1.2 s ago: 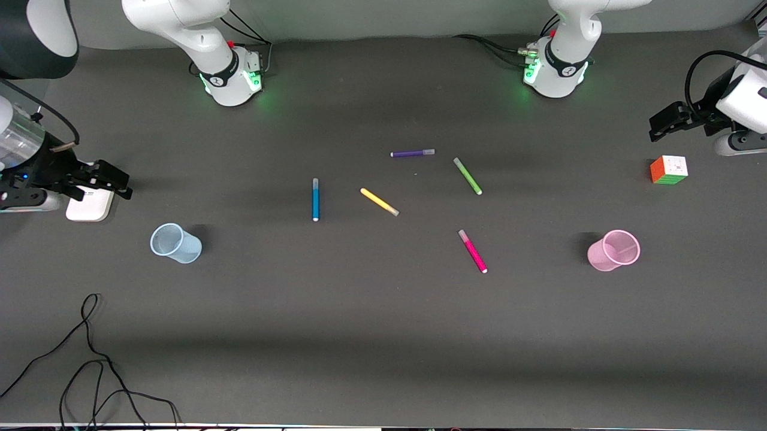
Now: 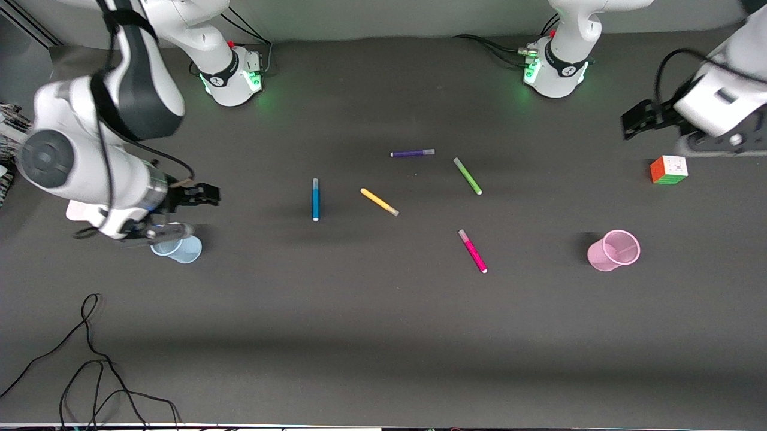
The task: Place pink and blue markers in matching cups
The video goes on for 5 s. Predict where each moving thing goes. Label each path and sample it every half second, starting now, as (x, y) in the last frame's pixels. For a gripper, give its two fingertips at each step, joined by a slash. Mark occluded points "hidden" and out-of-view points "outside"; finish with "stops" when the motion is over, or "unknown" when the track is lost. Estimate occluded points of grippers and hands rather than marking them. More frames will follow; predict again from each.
blue marker: (315, 200) (315, 200) (315, 200) (315, 200) (315, 200) (315, 200) (307, 202) (237, 218) (168, 234) (133, 244) (138, 247)
pink marker: (473, 251) (473, 251) (473, 251) (473, 251) (473, 251) (473, 251) hidden hidden hidden (624, 233) (615, 244)
robot's left gripper: (625, 136)/(677, 135) (527, 189)/(569, 179) (473, 231)/(506, 215) (463, 250)/(489, 232) (456, 245)/(476, 231) (462, 238)/(467, 235) (486, 224)/(491, 221) (597, 205)/(603, 202) (631, 212)/(635, 209) (616, 216)/(619, 213) (612, 218)/(615, 214)
robot's right gripper: (178, 209)/(217, 201) (226, 216)/(260, 208) (256, 221)/(289, 214) (282, 223)/(311, 220) (300, 217)/(329, 215) (307, 215)/(324, 214) (313, 215)/(318, 215) (287, 234)/(293, 234) (176, 249)/(183, 250) (92, 263)/(99, 264) (113, 263)/(120, 264)

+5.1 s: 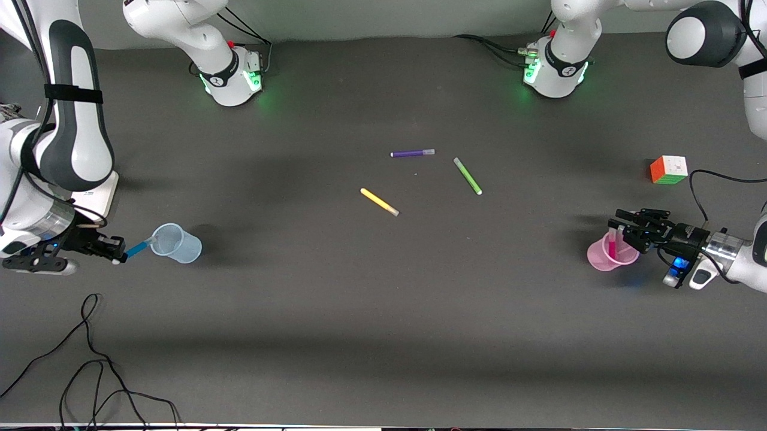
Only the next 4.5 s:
blue marker: (139, 248) (149, 247) (158, 246) (166, 246) stops
robot's left gripper: (610, 222)/(616, 213) (629, 236)/(656, 220) (654, 202)/(697, 190) (642, 157)/(690, 149) (651, 156)/(700, 150) (664, 148)/(716, 141) (671, 147)/(723, 141) (673, 147)/(725, 141) (668, 145)/(720, 139) (663, 142)/(715, 137)
robot's right gripper: (118, 259)/(125, 259) (132, 254)/(138, 255) (140, 254)/(146, 254) (149, 254)/(168, 253) (143, 248)/(176, 247) (141, 241)/(174, 237) (127, 241)/(162, 235) (113, 233)/(155, 227) (75, 194)/(117, 192) (90, 186)/(132, 181)

